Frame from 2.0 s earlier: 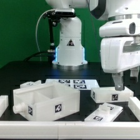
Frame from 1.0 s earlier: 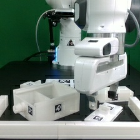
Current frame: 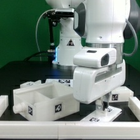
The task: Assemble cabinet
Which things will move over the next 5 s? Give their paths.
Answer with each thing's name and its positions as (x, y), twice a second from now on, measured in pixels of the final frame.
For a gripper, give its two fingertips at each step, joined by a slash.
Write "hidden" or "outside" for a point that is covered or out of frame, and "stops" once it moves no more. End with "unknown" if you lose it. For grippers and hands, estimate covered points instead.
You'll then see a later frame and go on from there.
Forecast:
white cabinet door with handle: (101, 116) (105, 94) (108, 77) (101, 72) (91, 76) (85, 80) (81, 86) (79, 91) stops
gripper: (102, 110)/(103, 109) (108, 80)/(109, 80) (109, 68)/(110, 67) (102, 65)/(103, 64) (92, 70)/(92, 70) (88, 71)/(89, 71) (81, 82)/(82, 82) (79, 86)/(83, 85) (72, 72)/(85, 67) (71, 70)/(85, 65) (58, 82)/(77, 75)

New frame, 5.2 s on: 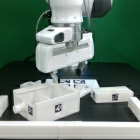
white cabinet body with divider: (46, 102) (46, 102) (52, 100) (59, 98) (66, 96) (69, 91) (75, 86) (92, 84) (105, 83) (111, 88) (115, 94)
gripper: (58, 82)/(77, 75) (56, 97)/(77, 89) (62, 95)/(71, 91) (69, 93)/(72, 92) (82, 90)/(85, 90) (84, 91)/(87, 90) (97, 84)/(101, 84) (106, 84)/(109, 85) (115, 86)/(117, 87) (119, 96)/(120, 98) (118, 101)/(119, 103)

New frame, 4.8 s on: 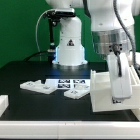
white cabinet body with divider: (115, 91) (114, 98) (115, 103) (116, 105) (116, 107) stops
gripper: (120, 97)/(120, 98) (120, 107)/(121, 109) (122, 112)/(123, 115) (127, 118)/(128, 120) (126, 114)/(130, 123) (124, 109)/(133, 129) (123, 87)/(134, 105) (120, 79)/(138, 94) (111, 74)/(133, 85) (87, 71)/(110, 77) (85, 71)/(108, 77)

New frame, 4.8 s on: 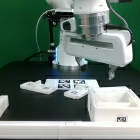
white cabinet door with handle: (38, 87) (38, 87) (38, 87) (38, 87) (38, 87) (38, 87) (38, 87) (47, 83) (65, 79) (86, 81) (88, 81)
gripper: (85, 71)/(109, 77) (66, 73)/(90, 76) (61, 75)/(84, 77) (44, 73)/(67, 75) (35, 75)/(56, 77) (30, 81)/(49, 85) (31, 82)/(45, 85) (38, 83)/(39, 84) (64, 71)/(65, 72) (84, 77)/(86, 77) (86, 75)/(87, 76)

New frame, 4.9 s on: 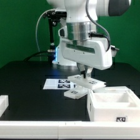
white cabinet door with handle: (87, 82) (94, 80) (102, 78) (106, 77) (109, 78) (111, 78) (111, 79) (111, 80) (110, 81) (111, 82) (112, 82)
gripper: (85, 77)/(86, 77) (104, 74)/(105, 75) (108, 72)/(109, 72) (105, 73)/(106, 73) (109, 76)/(109, 77) (111, 73)/(112, 74) (111, 73)/(112, 74) (111, 75)/(111, 76) (110, 76)/(111, 77) (111, 77)/(111, 77) (113, 77)/(113, 77)

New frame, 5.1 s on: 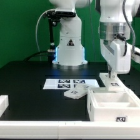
white cabinet door with handle: (113, 82) (115, 83) (115, 84) (116, 85) (118, 88) (120, 91) (122, 95) (124, 98) (126, 100) stops
gripper: (113, 77)/(113, 78) (115, 77)/(116, 78) (116, 78)/(116, 79) (115, 78)/(116, 79) (120, 83)/(120, 84) (120, 84)/(121, 85) (123, 89)/(123, 90) (124, 90)/(124, 91) (126, 94)/(127, 95) (126, 94)/(128, 96) (121, 77)/(129, 82)

